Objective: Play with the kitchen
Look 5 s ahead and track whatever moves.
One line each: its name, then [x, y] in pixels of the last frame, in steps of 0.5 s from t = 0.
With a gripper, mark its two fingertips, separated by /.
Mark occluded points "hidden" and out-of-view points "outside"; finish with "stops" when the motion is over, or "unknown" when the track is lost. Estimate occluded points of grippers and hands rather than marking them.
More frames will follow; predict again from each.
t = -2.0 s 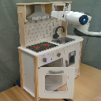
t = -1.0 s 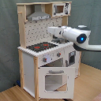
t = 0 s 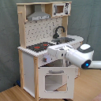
white robot gripper: [47, 48]/[55, 46] [48, 54]/[56, 52] [48, 58]/[55, 56] [47, 60]/[55, 60] [47, 62]/[54, 63] [47, 64]/[53, 66] [48, 65]/[53, 69] [50, 64]/[53, 70] [51, 64]/[53, 71] [53, 65]/[54, 74] [55, 68]/[56, 77]

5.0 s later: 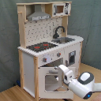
white oven door with window: [56, 83] [56, 83] [56, 83] [56, 82] [56, 82] [55, 81] [54, 80] [53, 79] [52, 78] [51, 78] [51, 77]
white robot gripper: [55, 68]/[56, 77] [59, 67]/[60, 76] [63, 67]/[63, 76] [65, 67]/[66, 76] [66, 67]/[67, 76] [65, 66]/[66, 74] [63, 65]/[64, 72] [60, 63]/[62, 70] [58, 62]/[61, 68] [57, 62]/[61, 67] [57, 62]/[61, 67]

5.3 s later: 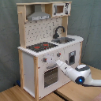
white robot gripper: [56, 62]/[61, 66] [56, 59]/[62, 62] [56, 60]/[63, 61] [56, 61]/[63, 62] [55, 61]/[62, 61] [53, 62]/[61, 60] [50, 62]/[58, 60] [47, 62]/[54, 59] [45, 64]/[51, 61] [48, 61]/[55, 57] [52, 60]/[59, 57]

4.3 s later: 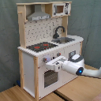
white robot gripper: [46, 61]/[53, 58] [51, 60]/[58, 57] [55, 58]/[62, 55] [58, 56]/[65, 53] [59, 55]/[66, 53] [58, 56]/[64, 53] [56, 56]/[63, 53] [56, 55]/[61, 53] [57, 55]/[60, 54] [57, 55]/[60, 54] [57, 54]/[60, 55]

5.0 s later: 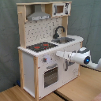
white robot gripper: [57, 54]/[60, 55] [57, 54]/[60, 55] [57, 54]/[59, 56] [57, 53]/[60, 56] [57, 52]/[60, 57] [57, 53]/[61, 58] [58, 54]/[62, 61] [59, 55]/[64, 61] [61, 54]/[65, 60] [62, 53]/[67, 58] [63, 49]/[68, 55]

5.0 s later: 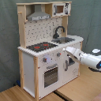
white robot gripper: [63, 49]/[68, 55] [64, 44]/[68, 49] [63, 41]/[68, 46] [63, 38]/[68, 44] [65, 35]/[70, 40] [66, 31]/[71, 38] [65, 28]/[69, 36] [64, 25]/[68, 34] [62, 24]/[66, 33] [63, 25]/[66, 34] [63, 26]/[66, 35]

